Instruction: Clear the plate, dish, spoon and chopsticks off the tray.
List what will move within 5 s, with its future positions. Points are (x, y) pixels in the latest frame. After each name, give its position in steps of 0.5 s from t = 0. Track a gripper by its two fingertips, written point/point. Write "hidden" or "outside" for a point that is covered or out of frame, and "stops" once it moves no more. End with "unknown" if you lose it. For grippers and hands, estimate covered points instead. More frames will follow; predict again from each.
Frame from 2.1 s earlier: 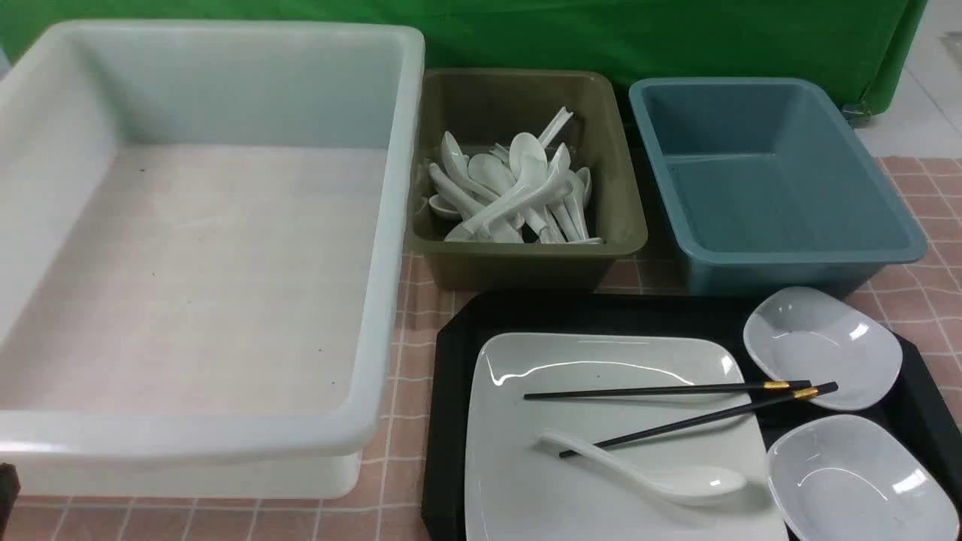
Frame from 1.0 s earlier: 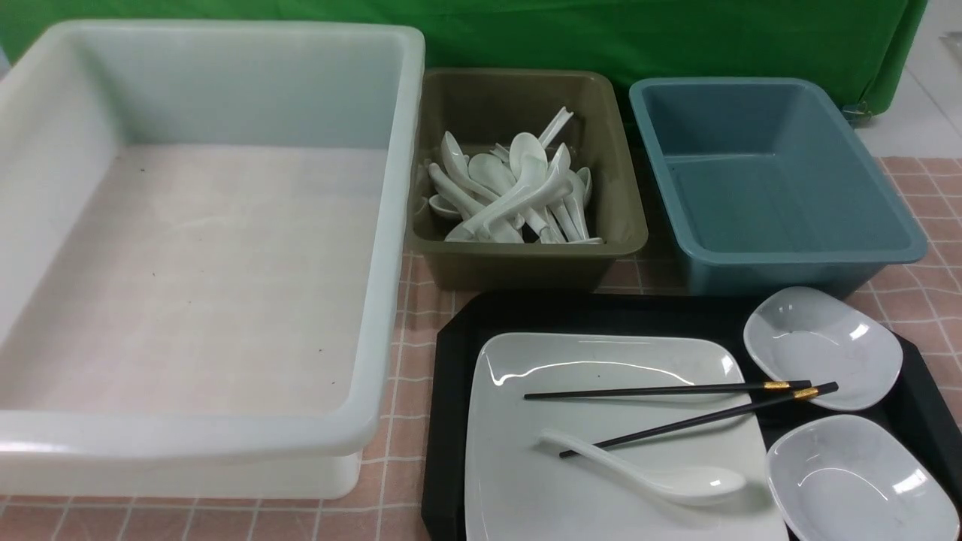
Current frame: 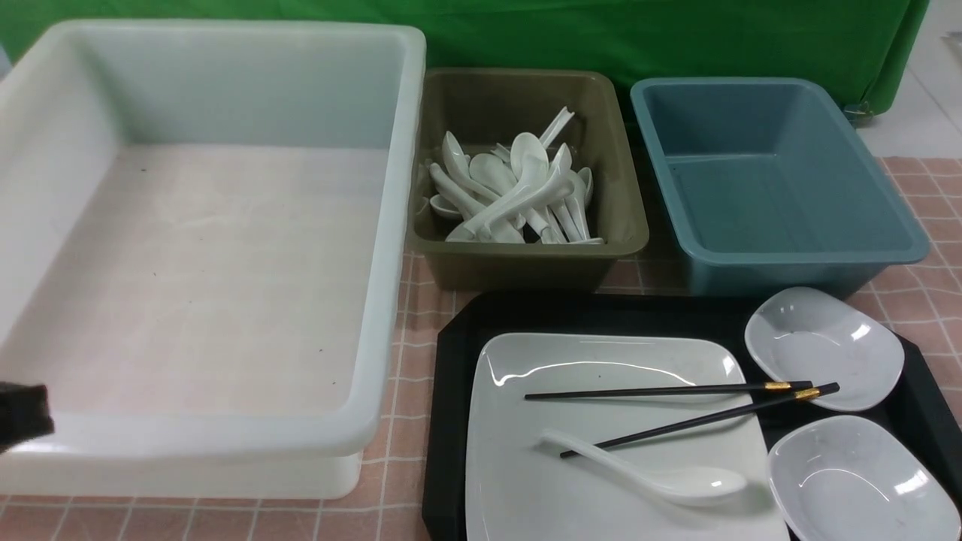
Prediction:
pair of black chopsticks: (684, 404) (684, 404) (684, 404) (685, 403) (688, 401) (703, 389) (721, 344) (782, 179) (777, 132) (738, 194) (731, 206)
robot's left gripper: (31, 405)/(34, 404) (206, 412)/(206, 412) (452, 402)/(452, 402) (514, 361)/(515, 362) (522, 338)/(523, 339) (523, 336)/(523, 337) (549, 240)/(550, 240) (578, 88)/(579, 89) (570, 192)/(571, 192) (530, 325)/(531, 326) (589, 407)/(597, 420)
robot's right gripper: outside (909, 464)/(912, 461) (735, 403)/(755, 344) (716, 423)/(723, 362) (708, 428)/(712, 383) (710, 406)/(712, 388) (727, 367)/(728, 346) (800, 91)/(818, 80) (765, 156)/(782, 152) (829, 208)/(854, 202) (942, 401)/(946, 400)

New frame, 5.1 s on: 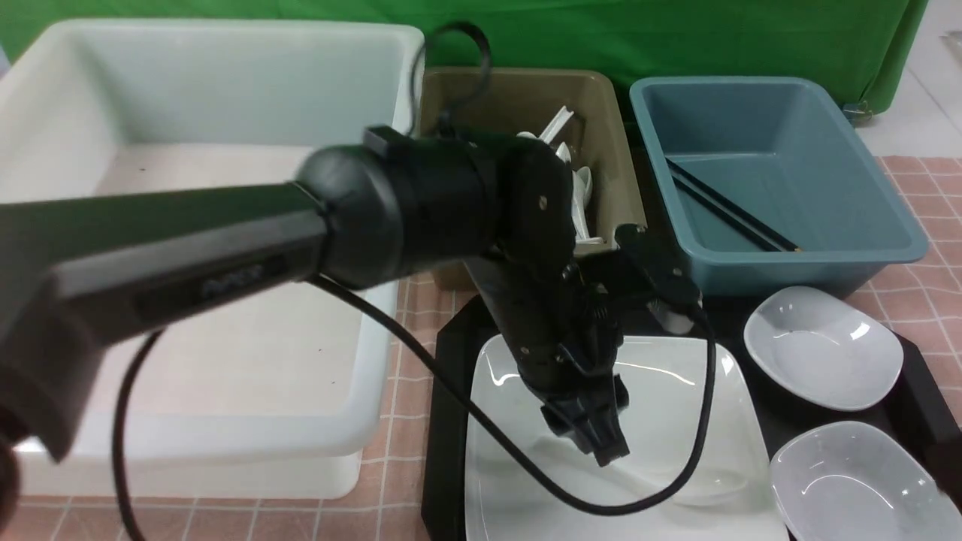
white soup spoon: (655, 470) (655, 470) (658, 319) (604, 92) (566, 144) hidden hidden hidden (547, 177) (547, 177) hidden
small white dish: (867, 491) (867, 491) (867, 491) (867, 491) (867, 491) (867, 491) (874, 491) (881, 490) (840, 304) (447, 196) (304, 295)
robot's left gripper: (590, 412)/(604, 437) (569, 409)/(588, 473) (577, 391)/(579, 394) (552, 118)/(555, 120) (510, 175)/(547, 191) (568, 192)/(569, 192) (633, 372)/(633, 372) (631, 366)/(632, 367) (530, 225)/(531, 226) (125, 134)/(127, 134) (4, 222)/(6, 222)
robot's right gripper: (942, 455)/(946, 454) (947, 513)/(950, 511) (943, 490)/(947, 488) (888, 161)/(891, 160) (860, 184)/(864, 182) (865, 537)/(890, 513) outside/(870, 531) outside/(839, 534) (845, 351)/(855, 346) (402, 165)/(411, 159) (254, 315)/(262, 309)

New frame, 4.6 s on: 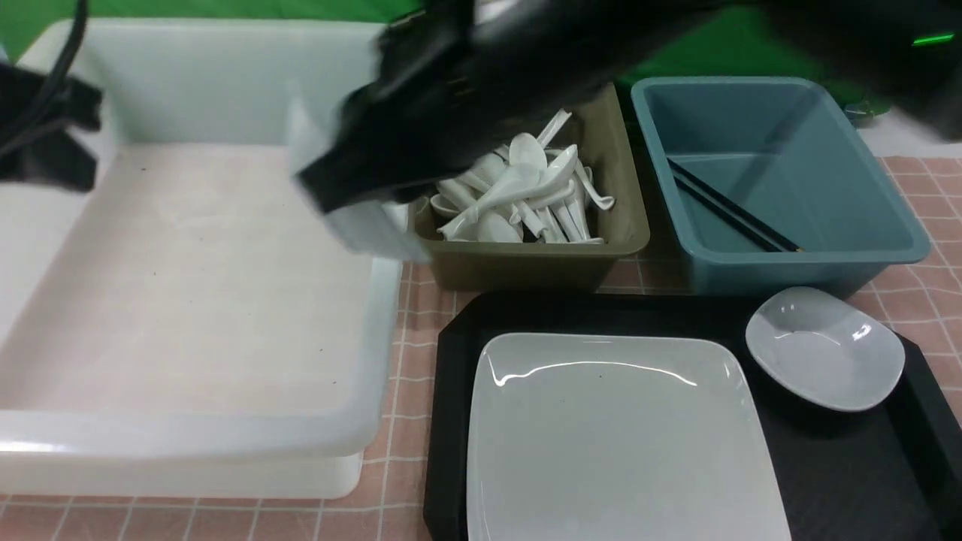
small white dish: (352, 180) (292, 323) (263, 376) (262, 376) (262, 376) (262, 376) (262, 376) (262, 376) (262, 376) (271, 379) (262, 379)
small white dish: (824, 349) hidden (824, 349) (824, 349) (824, 349) (829, 342) (767, 240) (449, 196) (253, 316) (272, 367) (261, 371)
robot's left gripper: (85, 166)/(87, 166) (8, 216)/(10, 216) (52, 206)/(54, 206) (445, 332)/(447, 333) (590, 265)/(592, 266) (592, 248)/(594, 249) (550, 192)/(552, 193) (80, 50)/(83, 51) (50, 298)/(52, 298) (88, 283)/(90, 282) (336, 325)/(338, 326)
robot's right gripper: (331, 185)/(340, 179) (258, 334)/(268, 326) (296, 294)/(330, 257) (749, 227)/(757, 221) (796, 407)/(841, 366) (785, 400)/(804, 379) (774, 309)/(781, 303) (372, 158)/(379, 151) (224, 326)/(230, 319) (224, 360)/(264, 321) (567, 131)/(570, 129)

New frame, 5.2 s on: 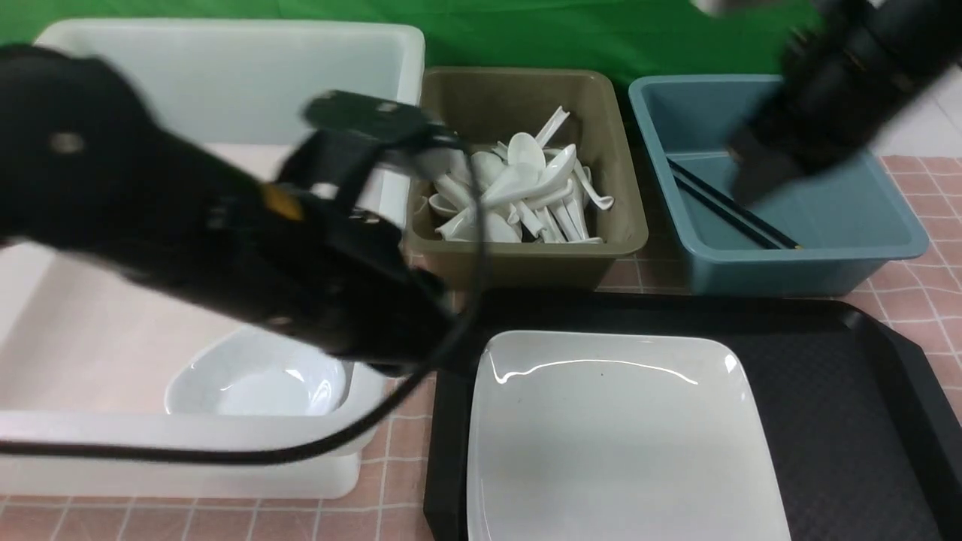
large white square plate: (622, 446) (622, 446) (622, 446) (625, 446) (649, 337) (532, 99) (215, 75) (213, 144) (226, 169) (238, 231) (240, 245)
robot's left gripper: (459, 344)/(461, 345) (499, 297)/(501, 298) (516, 269)/(518, 269) (476, 246)/(478, 247) (283, 167)/(285, 167) (96, 144)/(99, 144) outside outside outside outside (101, 167)/(103, 167)
robot's right gripper: (740, 201)/(743, 200) (729, 365)/(783, 362) (693, 372)/(734, 371) (720, 345)/(735, 344) (783, 225)/(791, 224) outside outside (309, 30)/(318, 27) (309, 68)/(316, 64) (298, 60)/(334, 38) (457, 68)/(459, 66)

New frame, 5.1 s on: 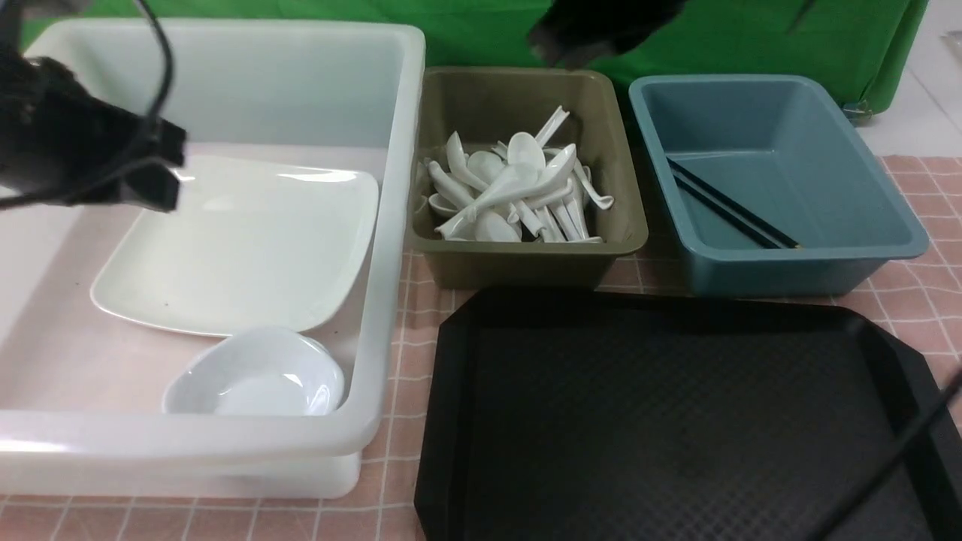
robot's left gripper: (179, 192)/(181, 192) (301, 199)/(304, 200) (183, 292)/(186, 293) (118, 399)/(121, 400) (116, 398)/(119, 399) outside (39, 470)/(42, 470) stops
robot's right gripper: (581, 36)/(584, 34) outside outside outside outside outside outside outside outside outside outside

